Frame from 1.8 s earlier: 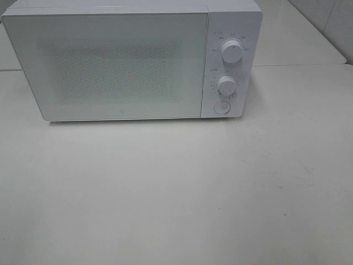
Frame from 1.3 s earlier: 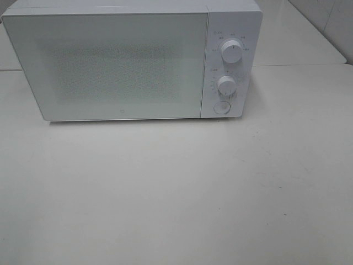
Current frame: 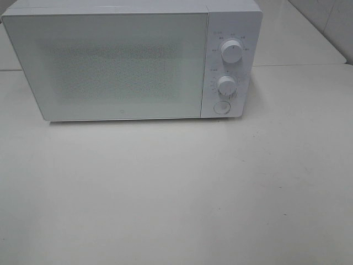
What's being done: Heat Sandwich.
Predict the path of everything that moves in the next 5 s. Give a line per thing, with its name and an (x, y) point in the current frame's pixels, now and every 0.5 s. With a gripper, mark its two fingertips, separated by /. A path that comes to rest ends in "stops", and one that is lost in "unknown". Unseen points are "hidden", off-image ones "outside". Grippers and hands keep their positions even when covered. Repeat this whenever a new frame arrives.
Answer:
black robot gripper: outside outside outside outside outside outside outside (264, 82)/(271, 68) (251, 95)/(256, 88) (238, 109)/(241, 108) (227, 112)/(229, 115)

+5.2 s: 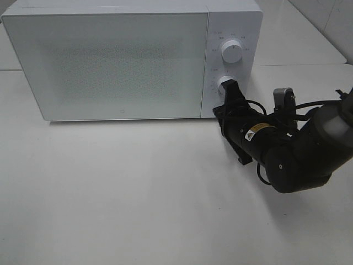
white microwave door: (113, 67) (113, 67) (113, 67) (113, 67) (113, 67) (113, 67) (113, 67) (105, 77) (86, 101) (73, 116) (71, 117)
black robot gripper: (223, 110)/(224, 113) (226, 108)/(226, 111) (227, 108)/(227, 111) (228, 108)/(228, 112) (225, 107)/(225, 111) (222, 106)/(222, 110) (222, 105)/(222, 109) (222, 105)/(222, 109) (222, 105)/(222, 109) (222, 105)/(222, 109) (231, 103)/(231, 107)

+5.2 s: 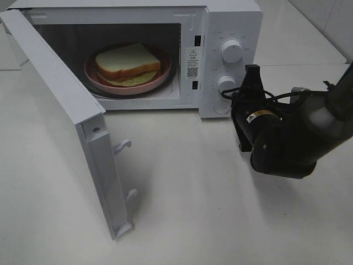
black robot gripper: (237, 101)/(236, 105) (262, 110)/(261, 115) (257, 105)/(258, 108) (252, 100)/(256, 101) (247, 95)/(253, 94) (261, 118)/(266, 111) (266, 142)/(270, 119) (248, 154)/(250, 111) (207, 139)/(208, 96) (167, 123)/(167, 83) (146, 112)/(146, 75)

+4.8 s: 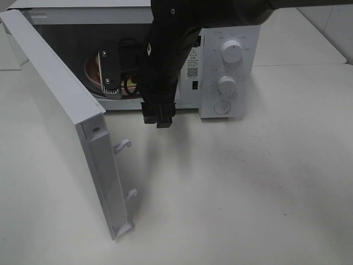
black robot gripper: (149, 115)/(149, 77) (141, 108)/(142, 72) (147, 100)/(148, 66) (142, 95)/(144, 62) (141, 92)/(144, 60) (140, 95)/(143, 65) (138, 97)/(142, 68) (137, 96)/(140, 75) (137, 95)/(139, 83) (139, 94)/(140, 87) (141, 94)/(141, 89)

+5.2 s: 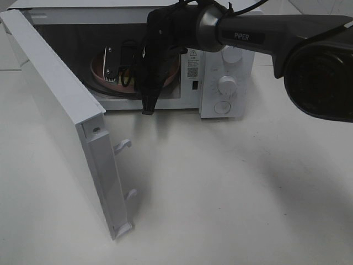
white microwave door: (71, 117) (71, 117) (71, 117) (71, 117) (71, 117) (71, 117) (67, 119) (63, 121) stops
pink plate with sandwich: (135, 70) (134, 75) (133, 79) (132, 81) (132, 81) (131, 81) (125, 78) (127, 81) (141, 87) (161, 102) (201, 120)
black robot gripper: (142, 94)/(142, 89) (142, 100)/(142, 94) (145, 103)/(143, 98) (147, 104)/(145, 99) (147, 104)/(145, 99) (146, 105)/(145, 100) (143, 104)/(141, 98) (148, 109)/(146, 103) (166, 119)/(163, 112) (194, 137)/(191, 129) (242, 160)/(238, 151)

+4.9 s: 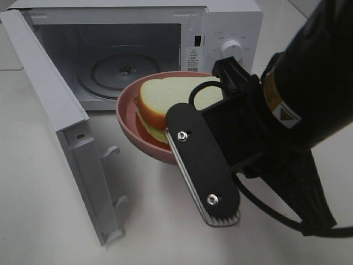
pink plate with sandwich: (190, 118) (246, 129) (296, 112) (338, 100) hidden hidden (352, 155) stops
black robot gripper: (229, 157)/(226, 149) (292, 171)/(288, 161) (318, 154)/(317, 145) (341, 132)/(343, 124) (350, 131)/(352, 125) (351, 146)/(352, 142) (339, 158)/(344, 152) (320, 165)/(339, 161) (293, 144)/(333, 140) (299, 113)/(340, 115) (328, 89)/(352, 91)

